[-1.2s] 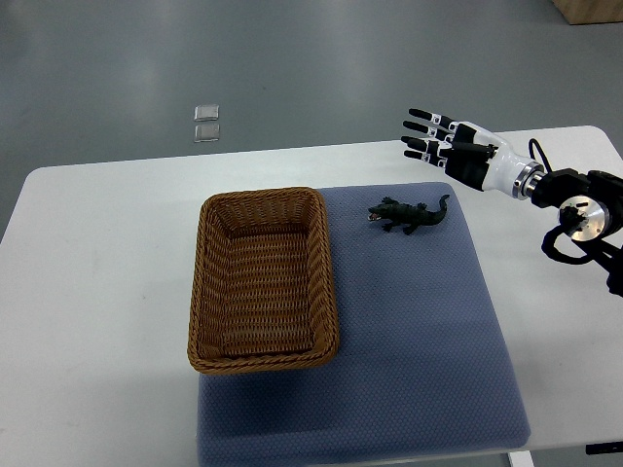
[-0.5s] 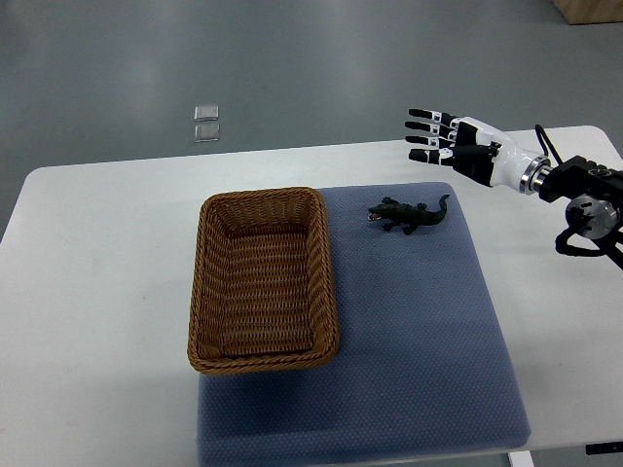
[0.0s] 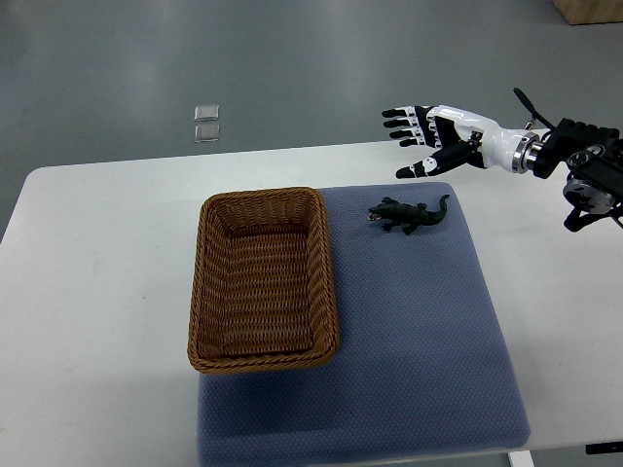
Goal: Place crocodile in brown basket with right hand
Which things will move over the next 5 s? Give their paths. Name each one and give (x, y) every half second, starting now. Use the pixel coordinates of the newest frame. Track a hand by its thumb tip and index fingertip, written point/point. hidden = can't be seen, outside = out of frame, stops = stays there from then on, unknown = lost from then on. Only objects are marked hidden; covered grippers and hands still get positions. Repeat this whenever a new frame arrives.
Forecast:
dark green toy crocodile: (409, 214) (409, 214) (409, 214) (409, 214) (409, 214) (409, 214) (409, 216) (404, 211) (394, 189) (360, 171) (300, 197)
white and black five-fingered robot hand: (397, 174)/(383, 114) (411, 199)/(373, 142) (416, 217)/(373, 166) (421, 234)/(374, 191) (422, 237)/(375, 197) (419, 239)/(377, 202) (417, 235)/(382, 203) (411, 229)/(378, 198) (403, 207)/(369, 174) (373, 189)/(333, 157) (316, 212)/(268, 189)

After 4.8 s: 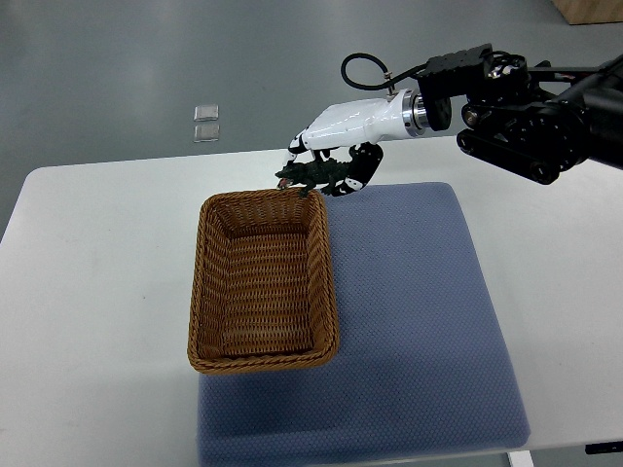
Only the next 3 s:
dark green toy crocodile: (319, 174) (272, 231) (257, 273) (260, 286) stops
white and black five-fingered robot hand: (334, 192)/(288, 163) (291, 243)/(237, 226) (284, 267)/(215, 255) (287, 245)/(212, 213) (319, 188)/(275, 123) (385, 156)/(377, 104) (411, 155)/(416, 115)

